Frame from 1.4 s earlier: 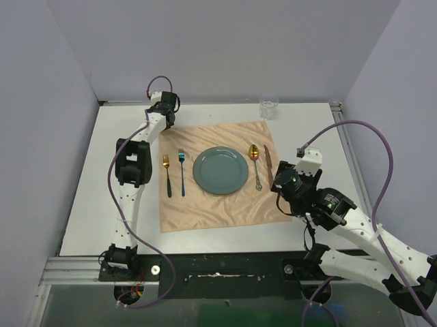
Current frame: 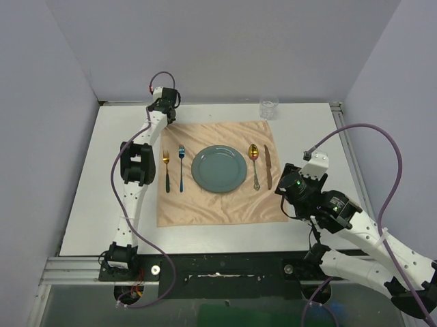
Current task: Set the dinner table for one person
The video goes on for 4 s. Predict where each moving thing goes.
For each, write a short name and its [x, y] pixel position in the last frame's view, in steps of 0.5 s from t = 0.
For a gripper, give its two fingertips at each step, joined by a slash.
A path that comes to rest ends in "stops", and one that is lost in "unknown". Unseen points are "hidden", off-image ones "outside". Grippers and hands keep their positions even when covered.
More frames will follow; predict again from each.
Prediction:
robot's left gripper: [161, 123]/[163, 123] [160, 123]/[164, 122] [153, 125]/[167, 120] [151, 127]/[165, 122] [148, 129]/[163, 124] [149, 108]/[165, 102] [161, 120]/[178, 115] [176, 107]/[198, 103] [170, 138]/[191, 134]
robot's right gripper: [283, 181]/[302, 185] [285, 182]/[303, 187] [283, 182]/[301, 187] [281, 184]/[300, 189] [277, 185]/[297, 189] [274, 186]/[294, 189] [272, 185]/[298, 190] [269, 155]/[299, 157] [276, 148]/[307, 151]

